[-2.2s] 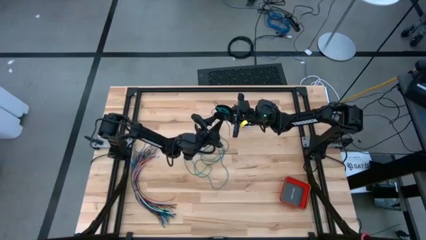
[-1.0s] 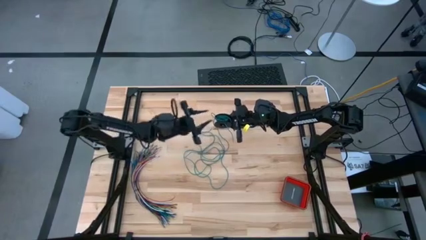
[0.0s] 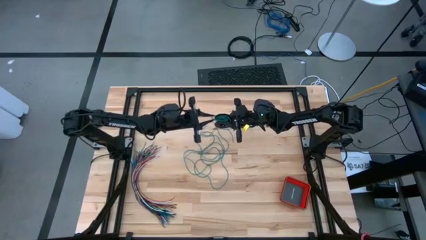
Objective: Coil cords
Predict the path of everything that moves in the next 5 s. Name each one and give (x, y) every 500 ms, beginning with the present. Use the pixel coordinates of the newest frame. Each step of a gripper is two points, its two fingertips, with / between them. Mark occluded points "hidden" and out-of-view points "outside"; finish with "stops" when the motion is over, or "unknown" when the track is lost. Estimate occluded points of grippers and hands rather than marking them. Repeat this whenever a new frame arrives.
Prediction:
spool with green wire: (222, 121) (222, 119) (222, 118) (222, 117) (223, 111) (225, 104) (226, 102) stops
robot's left gripper: (215, 115)/(216, 119) (214, 112)/(214, 112) (207, 104)/(207, 104) (198, 96)/(198, 96) (201, 109)/(201, 109) (219, 113)/(219, 113) (227, 111)/(227, 111) (229, 115)/(229, 116) (229, 110)/(230, 111) (225, 103)/(225, 103) (222, 100)/(222, 100)
robot's right gripper: (218, 122)/(218, 122) (218, 118)/(218, 118) (218, 118)/(218, 118) (218, 118)/(218, 118) (218, 111)/(218, 111) (220, 103)/(220, 103) (224, 99)/(224, 99) (225, 98)/(225, 98) (227, 100)/(227, 100) stops

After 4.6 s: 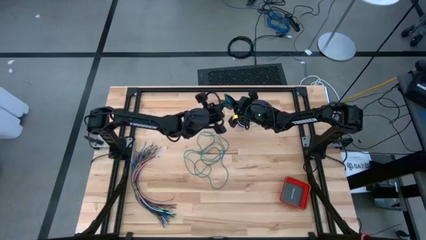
spool with green wire: (228, 101) (228, 103) (228, 105) (228, 108) (229, 115) (230, 126) (230, 134) (230, 137) stops
robot's left gripper: (224, 102)/(225, 103) (221, 99)/(221, 99) (219, 99)/(219, 100) (220, 103)/(220, 104) (225, 115)/(225, 115) (228, 125)/(228, 125) (229, 132)/(229, 133) (228, 136)/(228, 137) stops
robot's right gripper: (228, 101)/(228, 101) (227, 103)/(227, 103) (227, 104)/(227, 104) (227, 105)/(227, 105) (230, 114)/(230, 114) (234, 127)/(234, 127) (235, 136)/(235, 136) (235, 140)/(235, 140) (233, 139)/(233, 138) stops

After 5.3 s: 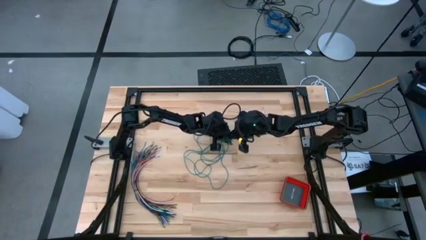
spool with green wire: (230, 138) (236, 136) (238, 137) stops
robot's right gripper: (228, 137)/(228, 135) (229, 136)/(229, 136) (232, 137)/(232, 135) (236, 140)/(236, 136) (242, 143)/(242, 139) (242, 144)/(242, 140) (242, 145)/(242, 141) (242, 142)/(242, 139) (241, 142)/(242, 138) (241, 139)/(241, 137) (241, 138)/(241, 138)

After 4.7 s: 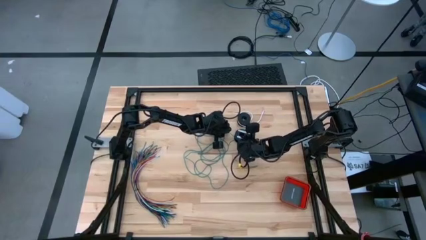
spool with green wire: (241, 137) (240, 138) (239, 135) (242, 123) (242, 118) (242, 109) (239, 100) (235, 94) (232, 97) (231, 101) (231, 104)
robot's left gripper: (228, 131)/(228, 132) (227, 130)/(227, 131) (228, 126)/(228, 126) (228, 110)/(228, 111) (225, 101)/(225, 102) (233, 104)/(233, 105) (237, 102)/(237, 102) (238, 101)/(238, 102) (237, 109)/(237, 110) stops
robot's right gripper: (241, 138)/(241, 138) (240, 138)/(240, 138) (238, 136)/(238, 136) (244, 123)/(244, 123) (245, 116)/(245, 116) (246, 108)/(246, 108) (241, 99)/(241, 99) (240, 90)/(240, 90) (234, 91)/(234, 91) (234, 96)/(234, 96) (234, 98)/(234, 98)

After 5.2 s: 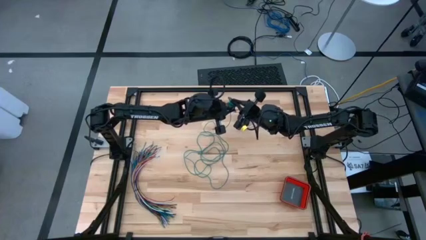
robot's left gripper: (235, 109)/(235, 110) (229, 108)/(229, 109) (227, 104)/(227, 106) (223, 102)/(224, 104) (220, 128)/(220, 131) (218, 123)/(219, 125) (220, 124)/(221, 127) (220, 123)/(220, 124) (219, 123)/(220, 125) (219, 121)/(219, 121) (211, 96)/(211, 97)

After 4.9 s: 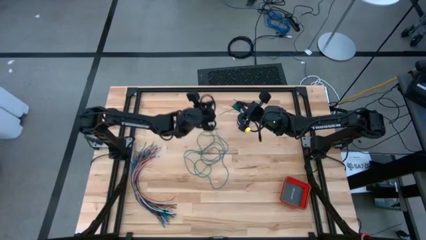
spool with green wire: (238, 106) (234, 106) (229, 105) (227, 103) (226, 100) (224, 98) (223, 97) (224, 99) (226, 103) (227, 106) (229, 109)
robot's left gripper: (214, 102)/(214, 102) (210, 95)/(210, 95) (223, 101)/(223, 101) (222, 101)/(222, 101) (225, 107)/(225, 107) (228, 103)/(228, 103) (230, 106)/(230, 106) (230, 107)/(230, 107) (229, 109)/(229, 109) (226, 110)/(226, 110) (221, 108)/(222, 109)
robot's right gripper: (238, 102)/(238, 102) (236, 103)/(236, 103) (232, 98)/(232, 98) (230, 96)/(230, 96) (232, 92)/(232, 92) (227, 93)/(227, 93) (226, 91)/(226, 91) (227, 94)/(227, 94) (227, 99)/(227, 99) (228, 102)/(228, 102) (227, 106)/(227, 106)

